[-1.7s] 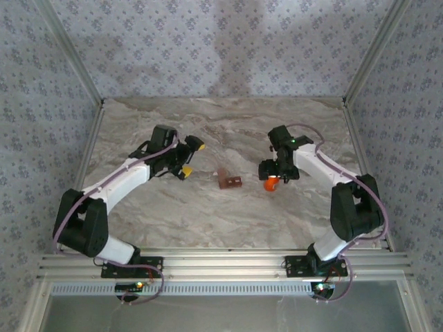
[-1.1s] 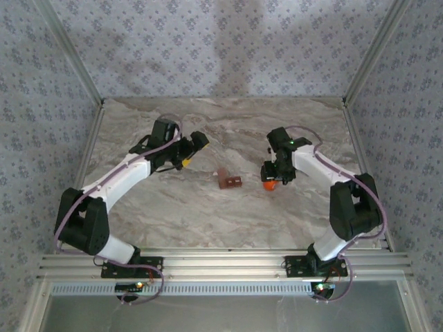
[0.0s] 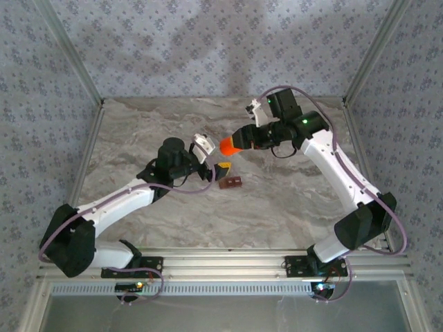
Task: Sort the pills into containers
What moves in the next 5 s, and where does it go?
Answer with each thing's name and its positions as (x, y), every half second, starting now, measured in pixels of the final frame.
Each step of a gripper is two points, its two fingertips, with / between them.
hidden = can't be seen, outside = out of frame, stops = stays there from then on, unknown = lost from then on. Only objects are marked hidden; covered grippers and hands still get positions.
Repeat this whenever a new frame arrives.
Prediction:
orange pill bottle: (230, 145) (227, 155) (226, 159) (227, 156) stops
robot's left gripper: (217, 145)/(230, 163) (222, 147)/(232, 165) (226, 151)/(233, 164) (228, 152)/(234, 164) (223, 152)/(231, 162) (223, 152)/(231, 162) (224, 154)/(231, 164) stops
robot's right gripper: (232, 144)/(242, 144) (224, 156)/(233, 155) (223, 156)/(232, 156) (223, 156)/(234, 156) (252, 143)/(265, 148) (238, 135)/(251, 142) (230, 137)/(242, 144) (229, 139)/(240, 145) (229, 140)/(239, 146) (231, 143)/(237, 145) (236, 148)/(244, 146)

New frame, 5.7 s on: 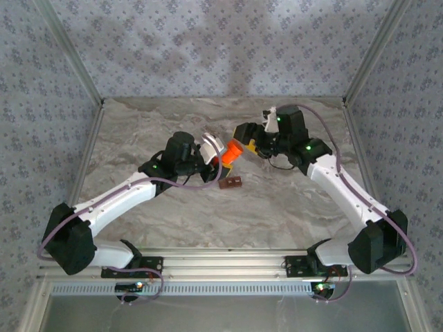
robot's right gripper: (233, 135)/(245, 145) (231, 139)/(239, 145) (229, 144)/(236, 145) (239, 136)/(249, 139) (231, 139)/(245, 148) (230, 143)/(238, 148) (229, 148)/(234, 146) (242, 134)/(251, 140) (233, 137)/(246, 147) (228, 140)/(240, 148) (229, 142)/(239, 148)

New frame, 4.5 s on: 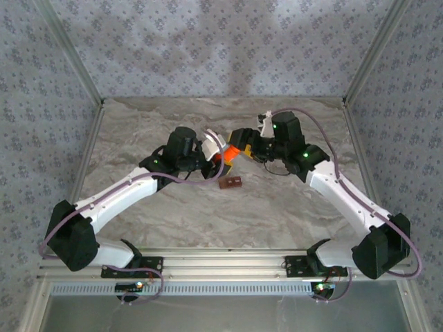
robot's right gripper: (229, 140)/(240, 148) (229, 142)/(239, 148) (233, 141)/(241, 146) (231, 145)/(238, 144) (240, 140)/(249, 140) (238, 134)/(250, 142) (227, 137)/(240, 145) (231, 140)/(238, 145) (234, 144)/(241, 148) (239, 148)/(243, 147) (251, 135)/(260, 140)

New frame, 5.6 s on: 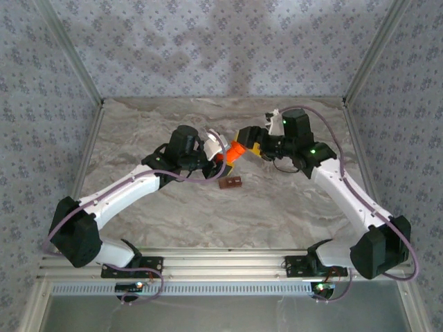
robot's right gripper: (236, 138)/(248, 147) (234, 140)/(241, 145) (234, 145)/(239, 142) (248, 132)/(259, 140) (234, 135)/(247, 145) (233, 138)/(241, 144) (232, 142)/(237, 140) (250, 128)/(258, 136) (239, 132)/(251, 143) (230, 136)/(240, 144) (232, 137)/(238, 140)

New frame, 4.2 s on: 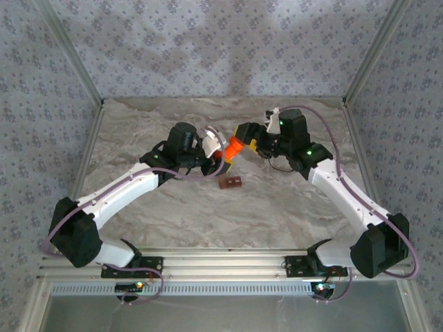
robot's right gripper: (234, 134)/(246, 143) (230, 136)/(239, 142) (232, 138)/(237, 140) (246, 125)/(256, 132) (238, 131)/(251, 142) (233, 136)/(244, 145) (233, 135)/(242, 142) (232, 135)/(240, 140) (232, 138)/(237, 137) (247, 125)/(258, 132) (239, 126)/(252, 136)

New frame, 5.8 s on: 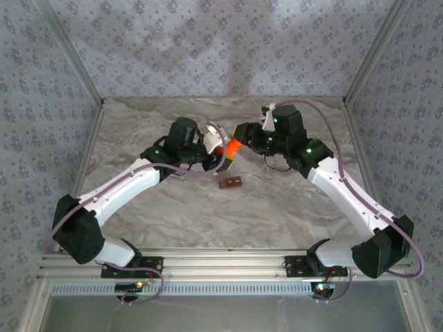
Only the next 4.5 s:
orange pill bottle: (231, 147) (231, 148) (231, 149) (230, 148) (222, 150) (213, 152) (206, 151) (208, 152) (209, 156) (208, 160)
orange bottle cap: (238, 140) (241, 143) (244, 147) (249, 171) (248, 170) (248, 171) (250, 171) (260, 169) stops
robot's left gripper: (227, 148)/(233, 159) (226, 151)/(232, 162) (226, 151)/(232, 162) (227, 149)/(233, 159) (217, 150)/(225, 160) (204, 155)/(214, 163) (201, 153)/(211, 161) (203, 156)/(212, 164) (202, 158)/(212, 165) (202, 166)/(211, 175)
robot's right gripper: (234, 134)/(241, 139) (237, 139)/(241, 140) (249, 127)/(256, 132) (263, 131)/(274, 142) (258, 163)/(273, 170) (240, 165)/(259, 166) (244, 170)/(263, 170) (256, 169)/(275, 170) (246, 154)/(265, 156) (239, 166)/(256, 169)

